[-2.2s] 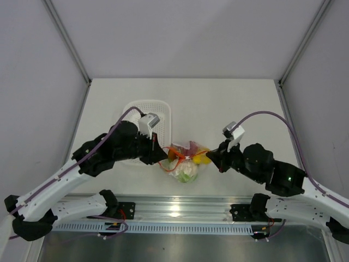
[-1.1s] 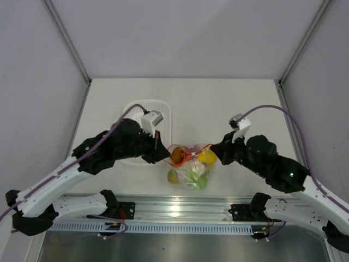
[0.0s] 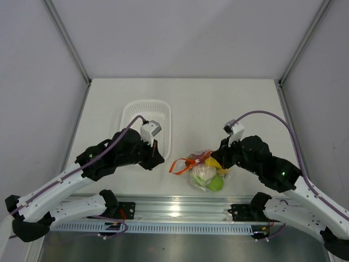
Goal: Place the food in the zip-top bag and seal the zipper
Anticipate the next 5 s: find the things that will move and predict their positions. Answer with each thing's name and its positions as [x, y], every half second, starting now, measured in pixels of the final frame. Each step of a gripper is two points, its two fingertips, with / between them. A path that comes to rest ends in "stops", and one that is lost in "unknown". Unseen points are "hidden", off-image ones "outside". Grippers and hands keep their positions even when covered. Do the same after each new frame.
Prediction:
clear zip-top bag of food with orange zipper: [205, 170] [201, 172] [202, 175] [204, 177] [203, 179] [203, 179] [198, 179] [197, 180] stops
robot's left gripper: [164, 159]/[164, 159] [186, 151]/[195, 165] [189, 154]/[198, 167] [190, 157]/[197, 166] [191, 158]/[195, 164] [192, 162]/[192, 162] [182, 154]/[189, 166] [183, 160]/[188, 173] [184, 159]/[187, 167] [188, 165]/[189, 173] [190, 167]/[190, 169]
robot's right gripper: [211, 154]/[211, 154] [206, 159]/[206, 159] [206, 160]/[206, 160] [207, 161]/[207, 161] [208, 162]/[208, 162] [207, 162]/[207, 162] [203, 167]/[203, 167] [202, 170]/[202, 170] stops

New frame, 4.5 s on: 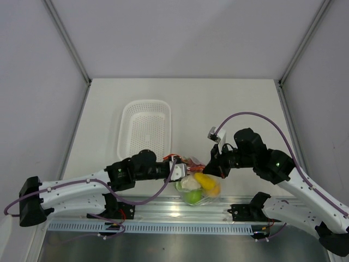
clear zip-top bag of food with orange zipper: [196, 181] [195, 180] [193, 178] [191, 180] [189, 182] [187, 183] [184, 179] [180, 176] [185, 171] [193, 165] [194, 164]
robot's left gripper: [189, 165]/[190, 173] [190, 167]/[190, 168] [187, 168]/[187, 168] [187, 172]/[187, 172] [187, 173]/[187, 173] [186, 166]/[186, 166] [179, 164]/[179, 164] [178, 162]/[178, 162] [183, 159]/[183, 159] [176, 159]/[176, 159] [172, 160]/[172, 161]
robot's right gripper: [203, 171]/[203, 171] [203, 171]/[203, 171] [198, 170]/[200, 165] [190, 173]/[192, 169] [190, 173]/[190, 173] [193, 165]/[193, 165] [197, 162]/[197, 162] [200, 158]/[200, 158] [207, 151]/[207, 151] [221, 147]/[221, 147] [223, 148]/[223, 148]

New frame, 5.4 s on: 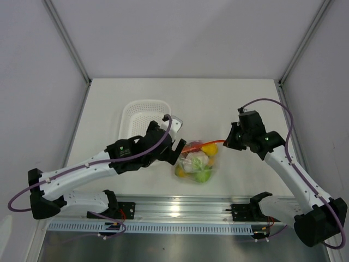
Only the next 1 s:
clear zip-top bag of food with orange zipper: [197, 161] [203, 148] [209, 134]
robot's left gripper: [159, 138]/[178, 150] [138, 129]/[160, 136] [147, 144]/[165, 155]
robot's right gripper: [225, 144]/[225, 144] [230, 142]/[230, 142] [240, 138]/[240, 138]

